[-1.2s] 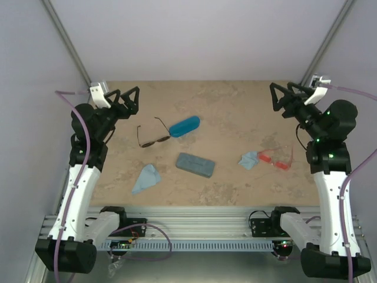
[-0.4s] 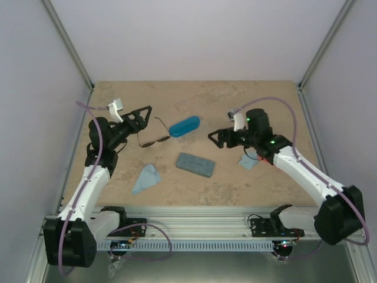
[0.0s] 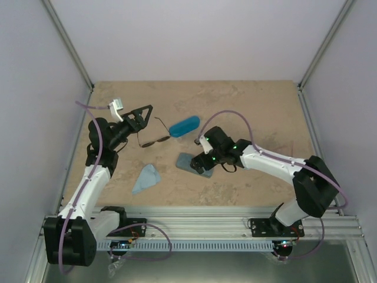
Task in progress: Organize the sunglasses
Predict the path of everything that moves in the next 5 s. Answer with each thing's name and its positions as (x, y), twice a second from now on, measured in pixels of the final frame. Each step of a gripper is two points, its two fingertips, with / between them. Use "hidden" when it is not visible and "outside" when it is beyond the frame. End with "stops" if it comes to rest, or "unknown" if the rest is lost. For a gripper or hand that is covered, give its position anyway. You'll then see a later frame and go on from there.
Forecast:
grey glasses case with green lining: (195, 165) (195, 165) (194, 165) (194, 165) (194, 159) (192, 134) (191, 119) stops
robot's left gripper: (141, 110)/(151, 106) (144, 111)/(155, 108) (144, 111)/(155, 109) (144, 111)/(155, 109) (145, 111)/(156, 109) (166, 114)/(172, 117) (183, 112)/(185, 117) (189, 115)/(188, 120) (190, 116)/(189, 119) (189, 116)/(188, 122) (189, 115)/(188, 124)
robot's right gripper: (191, 166)/(207, 155) (190, 174)/(204, 160) (194, 171)/(209, 156) (193, 176)/(206, 162) (192, 172)/(202, 161) (194, 129)/(204, 124) (192, 131)/(195, 125) (192, 130)/(193, 124) (190, 132)/(192, 126) (190, 127)/(192, 120) (194, 125)/(194, 118)

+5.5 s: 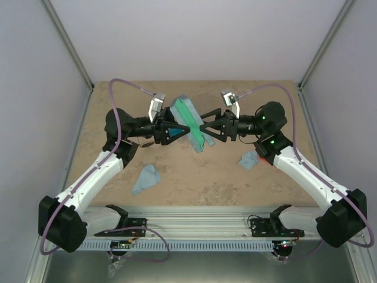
grey glasses case with green lining: (192, 123) (184, 117) (181, 115) (184, 117) (187, 116) (187, 115) (188, 116) (188, 117) (189, 118) (193, 132) (197, 144)
robot's left gripper: (191, 117)/(188, 128) (179, 110)/(177, 129) (183, 108)/(184, 121) (184, 110)/(186, 123) (184, 113)/(183, 129) (184, 114)/(182, 130) (184, 113)/(183, 128) (183, 107)/(186, 122) (150, 109)/(169, 110) (156, 137)/(171, 133) (159, 142)/(173, 139)
robot's right gripper: (202, 126)/(199, 119) (217, 112)/(215, 104) (187, 123)/(192, 103) (186, 129)/(190, 114) (206, 112)/(207, 103) (209, 114)/(211, 100) (206, 118)/(207, 109) (206, 116)/(208, 113) (204, 121)/(206, 119) (206, 143)/(209, 140) (205, 150)/(212, 144)

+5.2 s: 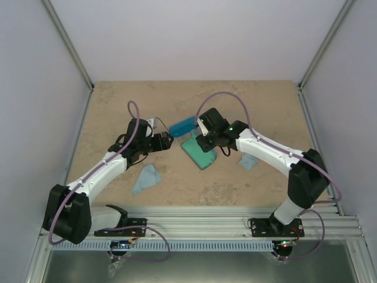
light blue cleaning cloth: (147, 179) (147, 179) (147, 179) (147, 179) (147, 179) (147, 179) (147, 179) (160, 179) (171, 173) (173, 170) (172, 170)
robot's left gripper: (159, 141)/(173, 138) (149, 146)/(163, 142) (143, 161)/(158, 155) (147, 168)/(157, 164) (154, 170)/(154, 170) (146, 167)/(160, 163) (150, 172)/(154, 171) (164, 174)/(164, 174) (179, 166)/(179, 166) (174, 163)/(174, 163) (174, 164)/(174, 164)
robot's right gripper: (198, 143)/(207, 137) (182, 169)/(189, 165) (193, 168)/(203, 163) (195, 161)/(205, 156) (192, 160)/(200, 157) (188, 162)/(196, 159) (189, 162)/(197, 159) (191, 164)/(199, 160) (194, 167)/(201, 164) (184, 171)/(191, 167) (179, 171)/(186, 166)

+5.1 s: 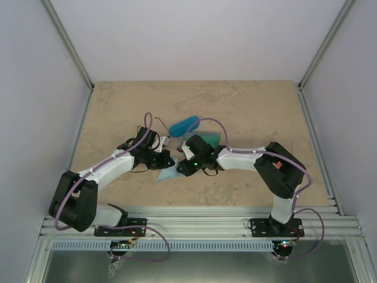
light blue cleaning cloth: (172, 170) (173, 170) (187, 181) (194, 183) (194, 183) (195, 183) (195, 183) (195, 183) (196, 182) (196, 181) (195, 178)
robot's left gripper: (174, 164)/(174, 164) (175, 163)/(175, 163) (173, 162)/(178, 162) (174, 170)/(181, 169) (178, 173)/(184, 173) (188, 174)/(194, 175) (197, 178)/(201, 179) (201, 178)/(205, 180) (198, 177)/(201, 178) (192, 174)/(192, 174) (178, 162)/(182, 163)
robot's right gripper: (178, 170)/(185, 166) (178, 169)/(179, 169) (192, 184)/(192, 183) (200, 184)/(205, 183) (199, 178)/(206, 176) (205, 180)/(208, 179) (203, 189)/(205, 188) (206, 188)/(207, 188) (207, 188)/(207, 188) (209, 185)/(209, 185) (211, 182)/(211, 182)

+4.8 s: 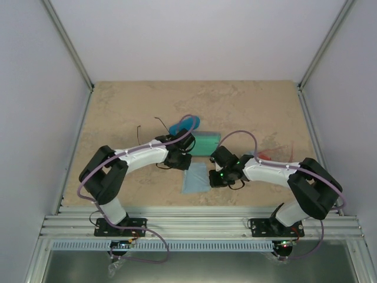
robot's left gripper: (183, 165)/(185, 166) (180, 162)/(186, 163) (189, 175)/(194, 176) (180, 171)/(186, 172) (170, 160)/(178, 161) (163, 158)/(174, 157) (150, 150)/(161, 147) (155, 151)/(166, 148) (158, 151)/(170, 149) (158, 151)/(170, 149) (154, 148)/(166, 146)
robot's right gripper: (211, 183)/(211, 183) (206, 177)/(207, 177) (201, 182)/(203, 182) (202, 183)/(203, 183) (202, 179)/(204, 179) (189, 171)/(193, 170) (181, 185)/(184, 183) (195, 199)/(199, 197) (201, 182)/(209, 180) (192, 175)/(200, 172) (184, 171)/(192, 167)

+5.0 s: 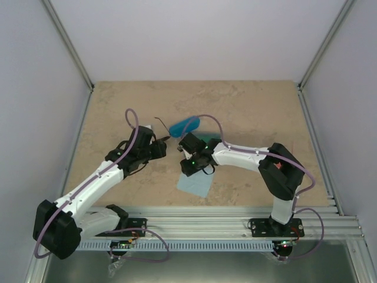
robot's left gripper: (153, 148)/(166, 145) (140, 146)/(153, 141) (140, 146)/(153, 141) (159, 153)/(173, 151) (171, 166)/(181, 166) (174, 170)/(182, 170) (177, 173)/(182, 174) (178, 172)/(183, 172) (180, 171)/(183, 171) (182, 170)/(182, 170) (182, 162)/(182, 162)
robot's right gripper: (183, 172)/(190, 168) (177, 191)/(183, 186) (178, 201)/(184, 196) (191, 171)/(198, 169) (202, 170)/(208, 169) (204, 171)/(209, 170) (204, 172)/(208, 171) (204, 172)/(208, 170) (204, 171)/(206, 170) (204, 169)/(204, 169) (202, 163)/(202, 163)

